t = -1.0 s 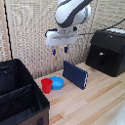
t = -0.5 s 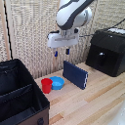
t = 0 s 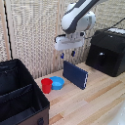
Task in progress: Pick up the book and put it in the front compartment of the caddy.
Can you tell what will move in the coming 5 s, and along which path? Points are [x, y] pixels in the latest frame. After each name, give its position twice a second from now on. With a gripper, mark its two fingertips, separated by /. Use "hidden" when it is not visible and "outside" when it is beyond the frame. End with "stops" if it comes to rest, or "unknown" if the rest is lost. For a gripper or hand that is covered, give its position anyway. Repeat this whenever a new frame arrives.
dark blue book: [75, 75] [75, 75] [75, 75] [75, 75] [75, 73] [75, 70] [77, 62] [81, 51] [83, 45] [76, 45] [69, 44]
gripper: [74, 55]/[64, 57] [78, 60]/[69, 62] [79, 66]/[71, 68] [78, 69]/[70, 72] [77, 70]/[72, 72] [76, 69]/[74, 69] [76, 57]/[74, 57] [82, 45]/[79, 45] [84, 39]/[81, 39] [79, 40]/[76, 40] [74, 38]/[71, 38]

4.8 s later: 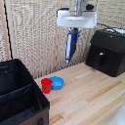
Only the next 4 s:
dark blue book: [71, 45] [67, 42] [62, 41] [55, 46] [46, 56] [36, 67] [26, 77] [18, 83] [17, 102]
gripper: [76, 40]/[73, 39] [72, 37]/[69, 36] [69, 35]/[66, 35] [62, 40]/[59, 40] [53, 49]/[50, 48] [44, 59]/[41, 58] [35, 67]/[32, 66] [26, 72]/[23, 71] [22, 85]/[19, 83]

